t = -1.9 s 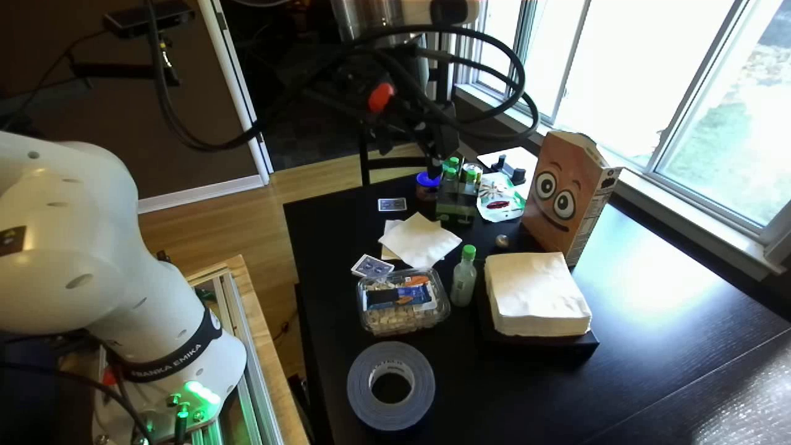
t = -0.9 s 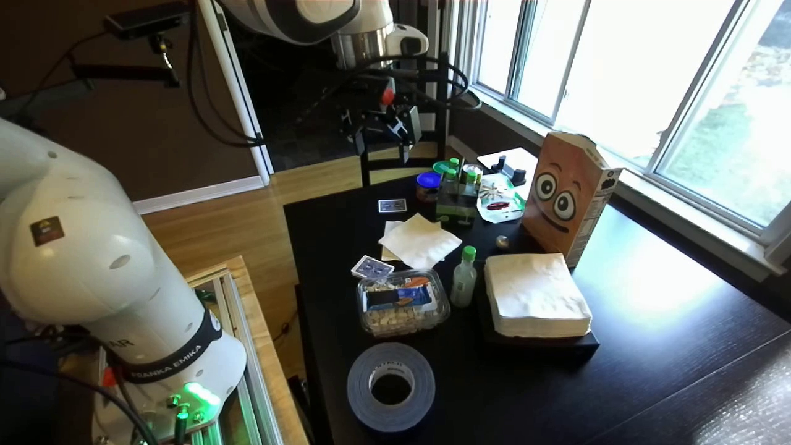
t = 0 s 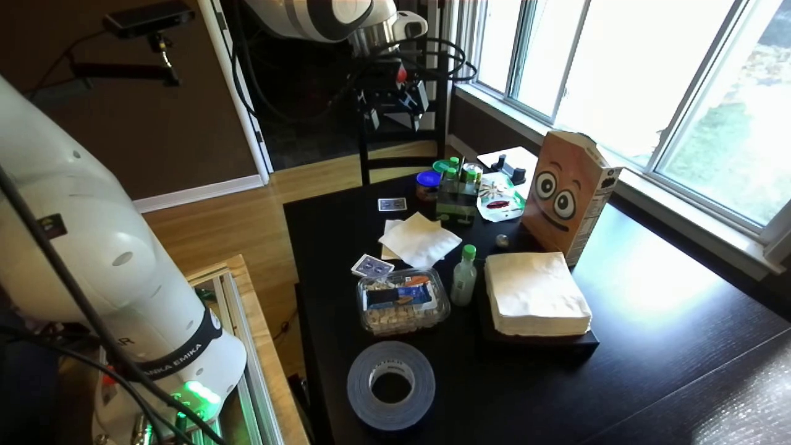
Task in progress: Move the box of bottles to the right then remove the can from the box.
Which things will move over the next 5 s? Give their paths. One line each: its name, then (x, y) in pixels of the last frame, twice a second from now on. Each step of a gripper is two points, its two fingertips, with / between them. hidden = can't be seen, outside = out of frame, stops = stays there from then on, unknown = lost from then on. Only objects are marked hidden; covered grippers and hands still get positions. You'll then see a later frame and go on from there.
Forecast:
gripper: (415, 129)/(379, 127) (450, 132)/(413, 131) (461, 145)/(428, 147) (464, 150)/(431, 151) (474, 159)/(442, 157) (470, 167)/(442, 163) (467, 171)/(453, 169) (468, 175)/(453, 172) (459, 178)/(452, 176) (458, 177)/(457, 177) (454, 168)/(453, 167)

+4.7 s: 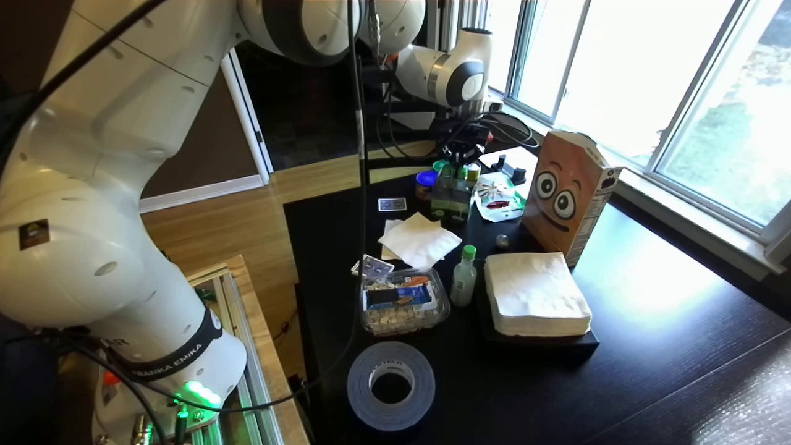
green cardboard box of bottles: (451, 194) (449, 190) (449, 199) (449, 208) (450, 216) (463, 222) (474, 226) (482, 227) (480, 211) (474, 222) (472, 226)
tall yellow drink can: (466, 188) (465, 184) (468, 194) (469, 204) (467, 215) (475, 223) (483, 229) (489, 231) (490, 211) (481, 224) (480, 229)
gripper: (457, 175)/(456, 174) (455, 162)/(454, 161) (465, 173)/(464, 172) (451, 179)/(451, 179) (446, 194)/(446, 193) (458, 195)/(458, 195) (476, 207)/(476, 206) (485, 208)/(485, 207) (482, 184)/(483, 184) (476, 197)/(476, 196) (476, 204)/(478, 203)

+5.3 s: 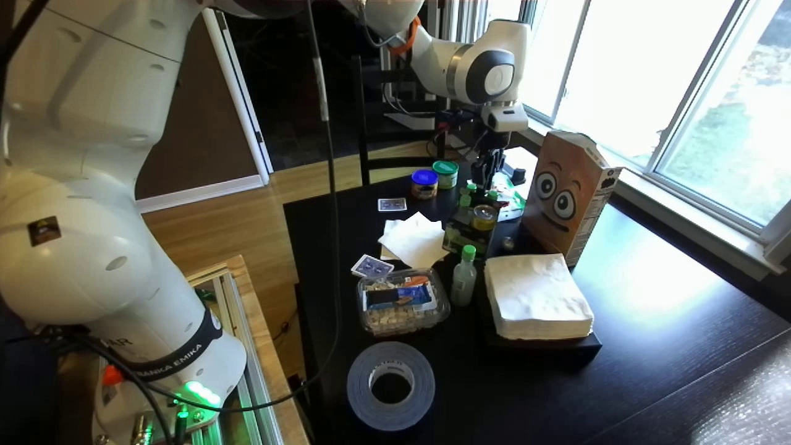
gripper: (481, 196)/(487, 190) (480, 170)/(489, 155) (495, 201)/(489, 179) (498, 211)/(481, 187) (490, 216)/(466, 194) (497, 217)/(474, 196) (504, 218)/(482, 196) (507, 219)/(485, 197) (512, 222)/(491, 199) (502, 229)/(481, 204) (494, 227)/(474, 203)

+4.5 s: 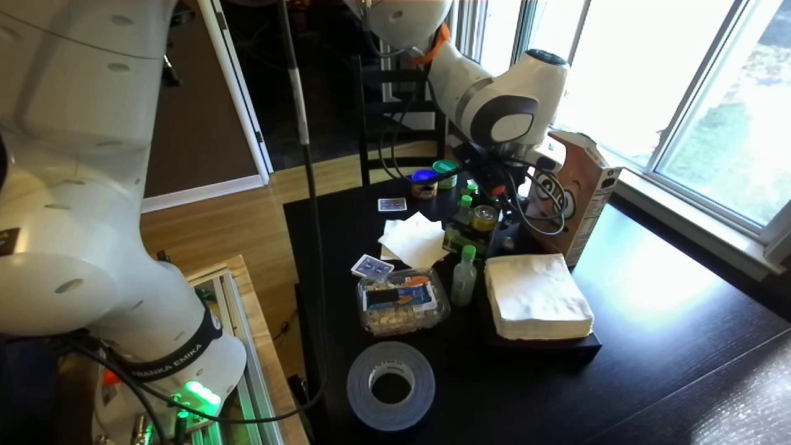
tall yellow drink can: (481, 230) (480, 230) (480, 230) (480, 223) (486, 202) (482, 166) (457, 146) (444, 152) (445, 165) (450, 176) (454, 179)
gripper: (503, 229)/(482, 204) (494, 227)/(475, 204) (491, 232)/(473, 212) (487, 228)/(474, 214) (497, 197)/(481, 186) (497, 148)/(477, 142) (463, 129)/(443, 126) (450, 138)/(431, 135) (454, 156)/(434, 153) (460, 165)/(441, 162) (465, 171)/(447, 167)

